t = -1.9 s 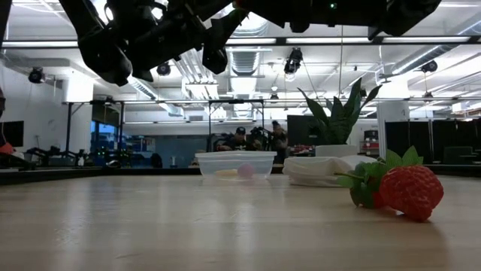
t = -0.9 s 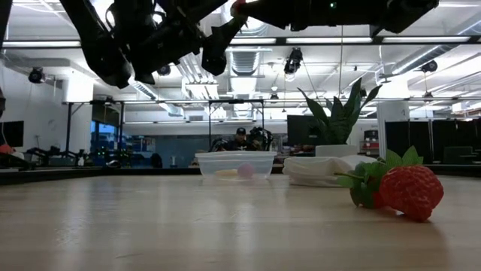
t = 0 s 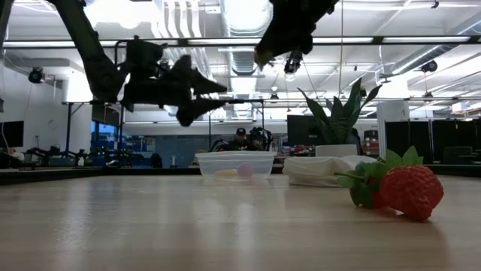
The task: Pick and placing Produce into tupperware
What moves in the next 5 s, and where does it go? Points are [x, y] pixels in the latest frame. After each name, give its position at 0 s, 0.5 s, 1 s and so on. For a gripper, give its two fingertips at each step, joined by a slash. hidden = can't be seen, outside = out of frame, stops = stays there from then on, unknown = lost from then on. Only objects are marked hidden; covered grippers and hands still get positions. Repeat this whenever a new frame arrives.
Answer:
small strawberry with green leaves: [263, 57] [243, 99] [234, 136] [236, 157] [235, 166] [234, 168] stops
robot's left gripper: [224, 103]/[226, 91] [191, 96]/[196, 89] [167, 72]/[170, 62] [163, 68]/[166, 59] [163, 68]/[166, 58] [165, 72]/[167, 62] [167, 80]/[170, 69] [173, 81]/[173, 66] [175, 107]/[177, 85] [119, 142]/[132, 124] [5, 125]/[5, 121]
robot's right gripper: [258, 54]/[261, 59] [238, 97]/[242, 101] [225, 131]/[230, 133] [229, 152]/[233, 153] [227, 152]/[234, 154] [229, 135]/[236, 139] [229, 104]/[235, 111] [242, 79]/[244, 88] [256, 76]/[256, 83] [261, 83]/[259, 88] [262, 83]/[260, 89]

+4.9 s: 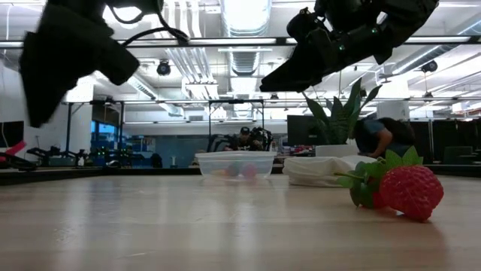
dark round berry: hidden hidden hidden hidden hidden hidden hidden hidden [158, 30] [201, 37] [214, 51]
robot's left gripper: [31, 125]/[36, 120] outside outside outside outside outside outside [92, 88]/[92, 88] [168, 19]/[168, 19] [207, 24]/[207, 24] [219, 37]/[219, 37]
robot's right gripper: [261, 83]/[260, 89] [262, 83]/[259, 89] [261, 83]/[259, 89] [261, 83]/[259, 89] [261, 83]/[260, 89] [261, 83]/[260, 89] [261, 83]/[260, 89] [261, 77]/[258, 84] [257, 39]/[253, 51] [248, 29]/[244, 49] [212, 45]/[211, 64]

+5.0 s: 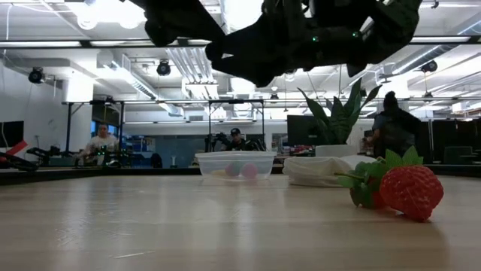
robot's left gripper: [219, 37]/[219, 37] [221, 33]/[221, 33] [221, 33]/[221, 33] [221, 32]/[221, 32] [220, 32]/[221, 27] [211, 18]/[208, 1] [178, 33]/[175, 25] [154, 42]/[155, 38] [147, 44]/[149, 42] stops
robot's right gripper: [212, 45]/[211, 64] [205, 37]/[202, 54] [204, 41]/[202, 52] [204, 44]/[203, 50] [204, 44]/[203, 50] [204, 55]/[204, 61] [219, 99]/[220, 103] [245, 100]/[249, 103] [235, 111]/[240, 114] [230, 133]/[235, 134] [232, 144]/[236, 145]

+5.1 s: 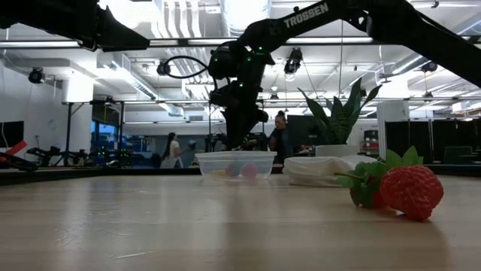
dark round berry: hidden [227, 156] [223, 163] [222, 168] stops
robot's left gripper: [146, 46]/[148, 44] [146, 46]/[148, 44] [146, 46]/[148, 43] [146, 46]/[148, 43] [146, 46]/[148, 43] [146, 46]/[148, 43] [150, 42]/[153, 38] [158, 36]/[161, 32] [188, 25]/[188, 15] [229, 26]/[226, 14] [231, 25]/[229, 14]
robot's right gripper: [230, 143]/[234, 144] [224, 152]/[228, 153] [218, 158]/[222, 158] [219, 162]/[227, 162] [220, 151]/[229, 152] [224, 132]/[232, 134] [239, 93]/[243, 99] [307, 56]/[311, 77] [365, 50]/[360, 70] [417, 84]/[397, 100] outside

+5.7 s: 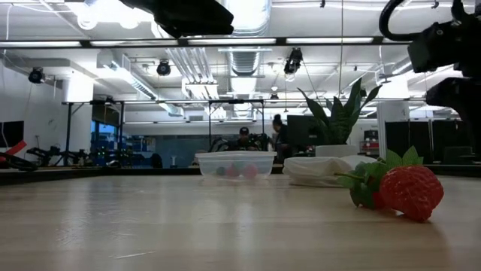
pink round fruit: hidden hidden hidden hidden hidden [405, 74] [350, 30] hidden hidden [283, 59] [261, 91]
robot's left gripper: [229, 30]/[228, 21] [229, 30]/[228, 21] [229, 32]/[227, 23] [228, 32]/[227, 23] [228, 33]/[227, 24] [227, 36]/[225, 29] [227, 35]/[225, 29] [227, 35]/[225, 29] [226, 39]/[222, 36] [198, 47]/[197, 48] [173, 39]/[172, 37]
robot's right gripper: outside outside outside outside outside [401, 72]/[389, 82] outside/[328, 1] outside outside [279, 53]/[276, 67] [260, 100]/[262, 105]

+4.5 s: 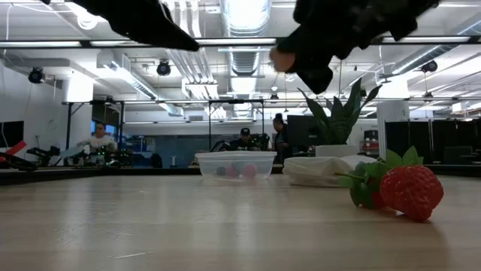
pink round fruit: [283, 59] [261, 91] [238, 124] [237, 143] [238, 159] [239, 166] stops
robot's left gripper: [198, 47]/[197, 48] [173, 39]/[172, 37] [172, 39]/[170, 37] [172, 39]/[170, 37] [172, 39]/[170, 37] [172, 39]/[170, 37] [172, 41]/[170, 36] [173, 43]/[173, 36] [180, 66]/[183, 55] [159, 112]/[171, 96] [26, 155]/[54, 147]
robot's right gripper: [279, 53]/[276, 67] [260, 100]/[262, 105] [234, 127]/[237, 128] [228, 154]/[232, 153] [234, 159]/[238, 159] [235, 148]/[241, 148] [238, 114]/[244, 117] [247, 73]/[250, 82] [274, 69]/[274, 79] [288, 74]/[286, 84] [290, 79]/[287, 87]

